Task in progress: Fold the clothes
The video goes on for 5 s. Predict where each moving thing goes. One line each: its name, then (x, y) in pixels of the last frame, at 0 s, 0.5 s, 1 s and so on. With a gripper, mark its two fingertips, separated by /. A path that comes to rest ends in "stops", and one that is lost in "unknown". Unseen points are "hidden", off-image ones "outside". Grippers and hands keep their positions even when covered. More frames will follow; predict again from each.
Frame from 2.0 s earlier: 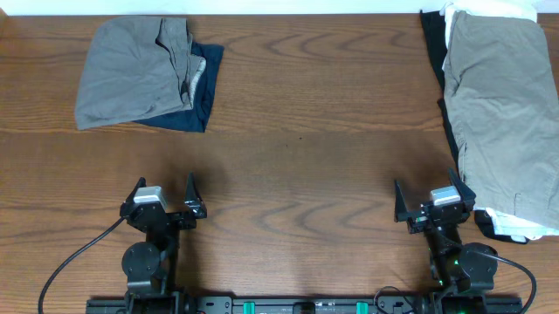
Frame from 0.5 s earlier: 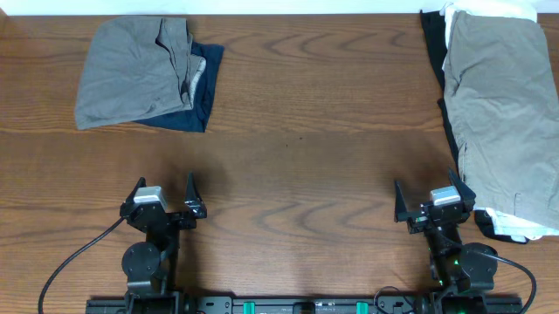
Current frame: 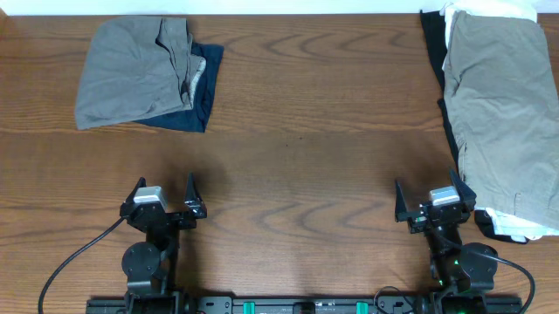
khaki shorts: (502, 120) (502, 120) (502, 120) (502, 120) (502, 120) (502, 120) (502, 120) (475, 120) (429, 120) (381, 124) (349, 130)
robot's left gripper: (147, 179)/(191, 174) (147, 179)/(192, 174) (153, 171)/(197, 167) (153, 147)/(198, 141) (183, 136)/(222, 131) (195, 142)/(231, 136) (200, 135)/(236, 131) (200, 135)/(236, 131) (200, 133)/(236, 130) (197, 134)/(234, 130) (191, 133)/(229, 129)
robot's right gripper: (397, 181)/(447, 169) (401, 175)/(452, 164) (405, 156)/(458, 143) (393, 112)/(438, 99) (389, 95)/(432, 82) (452, 92)/(492, 92) (452, 92)/(479, 93) (468, 91)/(468, 91) (428, 61)/(428, 61) (315, 110)/(315, 110) (309, 131)/(338, 111)

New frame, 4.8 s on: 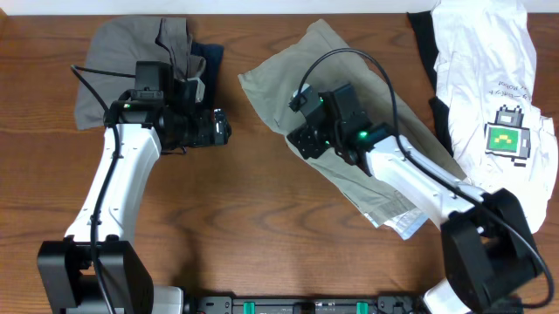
khaki shorts: (349, 130) (349, 130) (349, 130) (349, 130) (349, 130) (348, 129) (335, 144) (315, 169) (308, 178) (308, 178) (313, 170)
robot's left gripper: (192, 134)/(230, 130) (190, 132)/(228, 129) (190, 132)/(228, 128) (190, 132)/(228, 128) (190, 132)/(228, 128) (188, 131)/(226, 127) (157, 121)/(196, 112) (128, 127)/(166, 112) (131, 131)/(169, 115) (161, 123)/(201, 122) (160, 122)/(201, 124)
robot's right gripper: (289, 137)/(311, 119) (380, 134)/(412, 127) (395, 147)/(417, 146) (396, 141)/(421, 139) (406, 141)/(412, 141) (399, 141)/(399, 141) (291, 172)/(291, 172) (255, 268)/(257, 241) (309, 167)/(336, 147) (333, 167)/(366, 161) (331, 144)/(365, 143)

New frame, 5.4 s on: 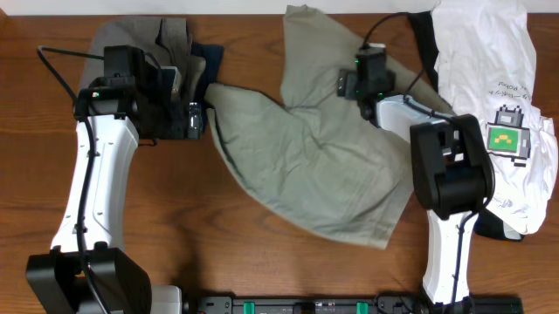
khaki shorts: (333, 136) (343, 127) (343, 127) (343, 127) (343, 127) (343, 127) (343, 127) (343, 127) (354, 105) stops
black garment: (477, 124) (477, 124) (477, 124) (478, 124) (488, 122) stops
robot's left gripper: (159, 123)/(201, 124) (168, 122)/(210, 125) (168, 121)/(210, 123) (168, 120)/(210, 122) (168, 120)/(210, 122) (168, 120)/(210, 122) (168, 120)/(210, 122) (168, 120)/(210, 122) (173, 127)/(213, 128) (171, 94)/(210, 97) (170, 103)/(207, 105)
robot's right gripper: (348, 77)/(381, 79) (363, 84)/(398, 86) (420, 111)/(458, 125) (457, 124)/(494, 142) (481, 128)/(516, 149) (479, 129)/(513, 150) (398, 102)/(436, 108) (355, 139)/(391, 139) (372, 105)/(408, 104) (389, 109)/(424, 105) (364, 109)/(398, 101)

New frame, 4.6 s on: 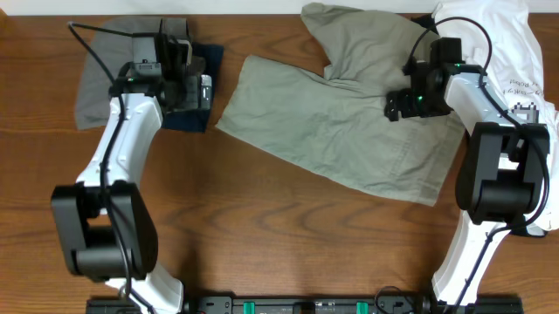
khaki shorts: (356, 107) (355, 108) (354, 109) (354, 109) (354, 109) (354, 109) (354, 109) (345, 120) (330, 133) (322, 140) (322, 140)
folded grey shorts: (137, 72) (130, 68) (122, 64) (116, 64) stops
folded navy garment: (175, 86) (168, 83) (161, 79) (156, 81) stops
robot's left gripper: (168, 87)/(207, 90) (170, 104)/(206, 107) (150, 97)/(187, 96) (142, 99)/(179, 96) (149, 99)/(190, 96) (202, 125)/(233, 121) (218, 128)/(227, 125) (204, 169)/(205, 168) (188, 199)/(189, 198) (198, 228)/(198, 228) (216, 230)/(217, 229)
robot's right gripper: (385, 113)/(420, 109) (363, 109)/(398, 102) (363, 111)/(398, 104) (363, 112)/(398, 104) (369, 98)/(407, 90) (368, 101)/(404, 94) (367, 100)/(402, 93) (368, 107)/(400, 102) (367, 118)/(399, 116) stops

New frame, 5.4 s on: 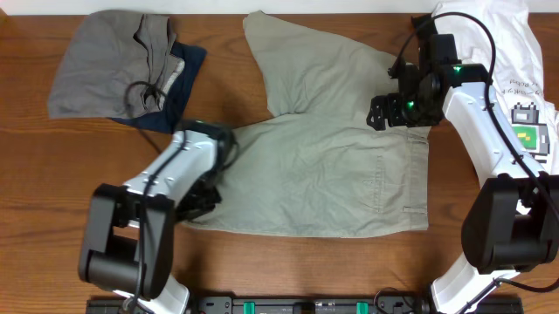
khaki shorts: (322, 140) (321, 141) (321, 144) (321, 147) (321, 147) (321, 147) (321, 147) (321, 149) (319, 156) (318, 162) (318, 162)
robot's left gripper: (172, 222)/(189, 218) (162, 191)/(200, 178) (197, 110)/(234, 102) (204, 102)/(240, 96) (214, 84)/(249, 77) (187, 96)/(213, 77) (163, 103)/(194, 85) (161, 107)/(193, 90) (166, 111)/(198, 94) (219, 100)/(249, 88) (254, 101)/(275, 90)
robot's right gripper: (369, 121)/(404, 119) (371, 124)/(405, 122) (365, 134)/(398, 133) (372, 145)/(409, 145) (355, 104)/(394, 98) (313, 69)/(349, 57) (278, 94)/(308, 78) (275, 122)/(298, 104) (282, 156)/(300, 134) (291, 132)/(315, 109) (321, 94)/(356, 79)

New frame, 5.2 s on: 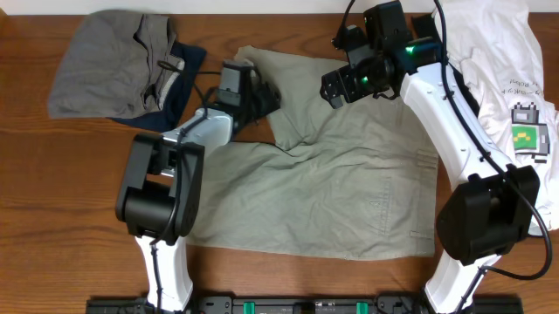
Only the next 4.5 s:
khaki shorts: (318, 162) (308, 170) (299, 177) stops
robot's left gripper: (263, 102)/(279, 94) (260, 108)/(261, 107) (232, 92)/(232, 91) (232, 93)/(233, 93) (233, 96)/(234, 96) (306, 124)/(307, 124) (265, 94)/(299, 114) (190, 105)/(229, 101) (204, 130)/(231, 114) (202, 102)/(227, 85)
robot's right gripper: (323, 93)/(358, 78) (334, 92)/(370, 79) (336, 92)/(373, 80) (337, 94)/(373, 82) (337, 94)/(373, 82) (369, 64)/(406, 57) (405, 42)/(445, 35) (404, 46)/(443, 40) (395, 49)/(435, 41) (392, 55)/(430, 47)

